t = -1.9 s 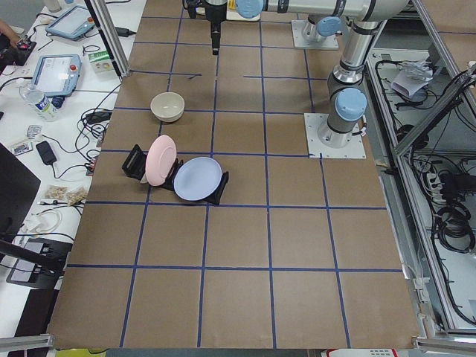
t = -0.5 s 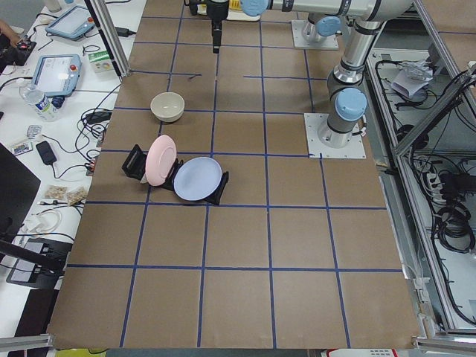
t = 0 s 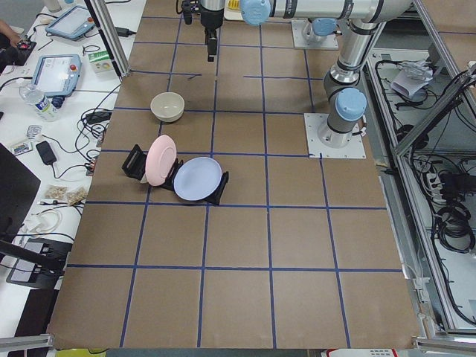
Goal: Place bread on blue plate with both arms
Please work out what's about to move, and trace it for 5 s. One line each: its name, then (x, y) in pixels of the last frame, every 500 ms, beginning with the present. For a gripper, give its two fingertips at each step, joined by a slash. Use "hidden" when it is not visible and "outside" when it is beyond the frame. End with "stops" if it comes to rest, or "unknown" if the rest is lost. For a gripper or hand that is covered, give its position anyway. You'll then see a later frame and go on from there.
blue plate: (198, 178) (198, 178) (198, 178) (198, 178) (198, 178) (198, 178) (199, 178) (202, 175) (208, 153) (206, 119) (200, 85)
left gripper: (210, 62)/(212, 58) (212, 95)/(215, 90) (213, 129)/(218, 123) (211, 158)/(216, 152) (208, 187)/(214, 181) (207, 203)/(212, 198) (208, 203)/(212, 199) (212, 198)/(215, 195) (219, 175)/(222, 172) (218, 139)/(220, 136) (213, 100)/(214, 97)

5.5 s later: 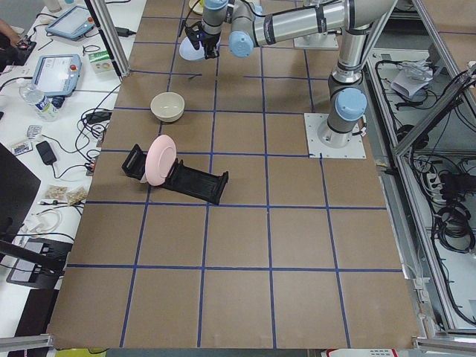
blue plate: (193, 48) (203, 62) (207, 66) (210, 70) (213, 73) stops
yellow ridged bread: hidden hidden hidden hidden (233, 14) (228, 31) (223, 48) (218, 57) (216, 66) (216, 70) (216, 71)
left gripper: (207, 59)/(208, 56) (216, 73)/(217, 70) (215, 70)/(217, 66) (214, 66)/(216, 61) (213, 62)/(216, 57) (212, 55)/(213, 51) (210, 48)/(211, 45) stops
right gripper: outside outside outside outside (232, 16)/(232, 11) (228, 33)/(228, 28) (223, 50)/(223, 45) (218, 59)/(218, 54) (216, 69)/(216, 63) (215, 64)/(216, 58) (216, 50)/(216, 45)

